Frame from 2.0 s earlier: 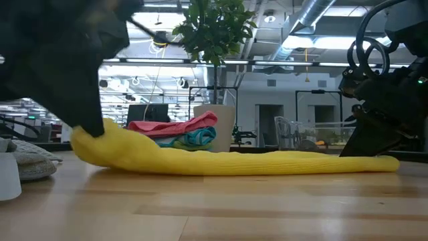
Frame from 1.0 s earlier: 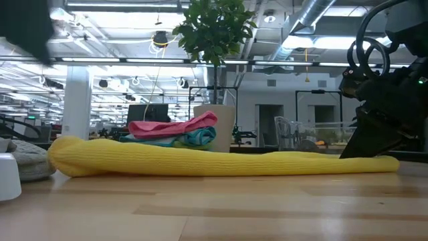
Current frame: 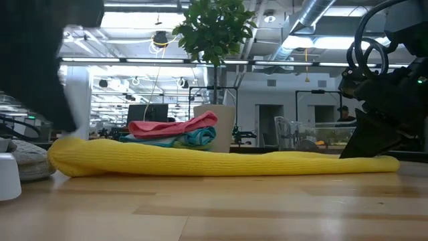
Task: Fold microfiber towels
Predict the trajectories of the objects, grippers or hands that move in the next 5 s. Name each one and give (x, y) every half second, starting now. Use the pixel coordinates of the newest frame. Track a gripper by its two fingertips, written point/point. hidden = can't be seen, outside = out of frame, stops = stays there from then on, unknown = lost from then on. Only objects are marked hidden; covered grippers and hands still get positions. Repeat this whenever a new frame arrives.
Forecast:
yellow microfiber towel: (218, 161) (212, 162) (211, 163) (213, 163) (214, 163) (214, 163) (216, 163) (217, 160) (209, 159) (201, 159) (196, 159)
robot's left gripper: (72, 132)/(74, 130) (75, 169)/(76, 170) (56, 109)/(56, 108) (150, 79)/(155, 74) (194, 93)/(198, 89) (199, 102)/(203, 99) (201, 108)/(204, 106) (190, 81)/(192, 78) (185, 65)/(187, 62) (178, 71)/(179, 68) (175, 72)/(176, 70)
robot's right gripper: (343, 165)/(346, 166) (344, 165)/(347, 167) (344, 166)/(347, 167) (345, 153)/(348, 156) (394, 151)/(403, 162) (384, 152)/(401, 163) (380, 167)/(392, 170) (379, 145)/(380, 145) (317, 122)/(317, 123) (275, 131)/(276, 131) (256, 144)/(260, 146)

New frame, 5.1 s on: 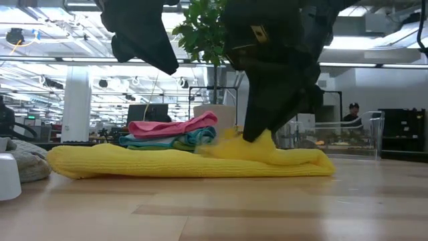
yellow microfiber towel: (195, 159) (195, 159) (195, 159) (195, 159) (195, 159) (197, 159) (206, 159) (213, 157) (218, 148) (243, 140) (263, 140)
robot's left gripper: (174, 73)/(175, 70) (164, 40)/(165, 36) (96, 17)/(95, 11) (69, 33)/(71, 23) (60, 3)/outside (60, 3)/outside (61, 6)/outside (70, 7)/outside (81, 7)/outside (87, 6)/outside (97, 13)/(97, 3)
robot's right gripper: (250, 140)/(256, 145) (230, 86)/(244, 100) (222, 84)/(228, 94) (154, 34)/(157, 54) (55, 112)/(81, 110) (75, 165)/(97, 152) (104, 184)/(119, 169) (115, 170)/(117, 169) (154, 111)/(156, 111) (209, 91)/(212, 91) (255, 99)/(258, 98)

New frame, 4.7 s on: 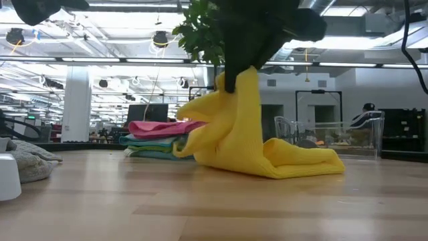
yellow microfiber towel: (253, 136) (270, 142) (278, 146) (285, 149) (286, 149) (286, 149) (287, 150) (289, 142) (290, 141) (290, 147) (290, 153)
robot's left gripper: (89, 6)/outside (100, 18)/(100, 9) (110, 26)/(112, 18) (116, 31)/(118, 24) (121, 33)/(122, 26) (135, 28)/(135, 21) (134, 29)/(134, 21) (135, 29)/(135, 22) (137, 27)/(139, 20) outside (228, 49)/(230, 38)
robot's right gripper: (233, 90)/(235, 90) (274, 109)/(277, 109) (299, 131)/(302, 130) (304, 143)/(314, 138) (288, 92)/(309, 88) (263, 57)/(269, 63) (260, 129)/(269, 123) (270, 96)/(270, 96) (277, 112)/(285, 109) (287, 41)/(304, 51) (308, 135)/(319, 138)

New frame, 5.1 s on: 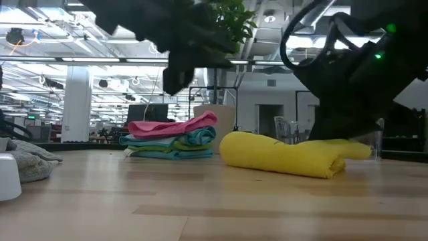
yellow microfiber towel: (290, 155) (290, 155) (288, 155) (286, 154) (282, 151) (285, 151) (286, 151) (286, 151) (286, 151) (286, 151) (283, 153)
robot's left gripper: (232, 64)/(235, 52) (232, 48)/(235, 36) (232, 49)/(235, 38) (231, 49)/(234, 38) (231, 49)/(234, 38) (231, 50)/(234, 38) (251, 84)/(254, 74) (255, 93)/(260, 86) (274, 143)/(281, 137) (275, 155)/(281, 151) (275, 153)/(275, 153)
robot's right gripper: (308, 142)/(319, 144) (356, 129)/(387, 139) (345, 155)/(383, 167) (346, 158)/(354, 161) (306, 122)/(307, 123) (311, 120)/(317, 122) (345, 104)/(366, 115) (399, 101)/(425, 117) outside outside outside

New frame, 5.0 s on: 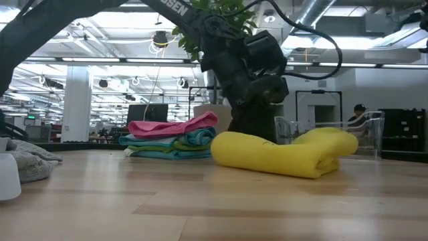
yellow microfiber towel: (283, 153) (274, 150) (267, 152) (263, 153) (262, 153) (261, 156) (272, 157) (272, 157) (271, 157) (275, 155) (280, 154)
robot's left gripper: (275, 153)/(275, 153) (259, 128)/(259, 128) (239, 156)/(240, 156) (233, 142)/(235, 141) (256, 85)/(258, 82) (237, 141)/(237, 141) (239, 129)/(240, 129) (224, 86)/(229, 77) (224, 137)/(245, 116) (218, 163)/(243, 146) (230, 170)/(247, 157)
robot's right gripper: outside outside (346, 78)/(359, 95) (310, 155)/(322, 159) (302, 118)/(313, 124) (302, 161)/(312, 166) (312, 93)/(325, 105) (353, 102)/(380, 115) (305, 146)/(337, 158) (301, 156)/(335, 170) (310, 164)/(327, 170)

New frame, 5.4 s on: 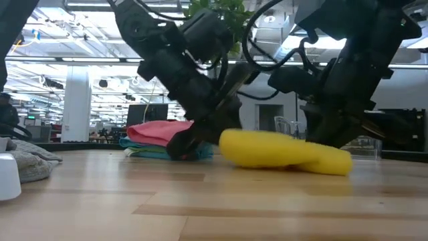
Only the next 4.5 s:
yellow microfiber towel: (284, 153) (246, 118) (210, 92) (181, 100) (175, 113) (175, 117) (176, 118) (176, 121) (178, 123) (181, 123)
pink microfiber towel: (172, 133) (173, 134) (175, 135) (175, 135) (175, 136) (175, 137) (175, 137) (175, 138) (177, 139) (180, 139)
robot's left gripper: (248, 158)/(249, 157) (255, 124)/(255, 124) (188, 81)/(189, 80) (161, 99)/(162, 99) (156, 114)/(158, 114) (148, 112)/(159, 109) (155, 66)/(166, 56) (154, 114)/(163, 104) (159, 122)/(167, 114) (145, 18)/outside
robot's right gripper: (306, 164)/(309, 165) (303, 148)/(306, 149) (228, 90)/(230, 91) (195, 100)/(197, 102) (192, 102)/(198, 105) (196, 94)/(210, 104) (184, 65)/(195, 75) (185, 114)/(196, 119) (187, 92)/(196, 99) (182, 21)/(189, 34)

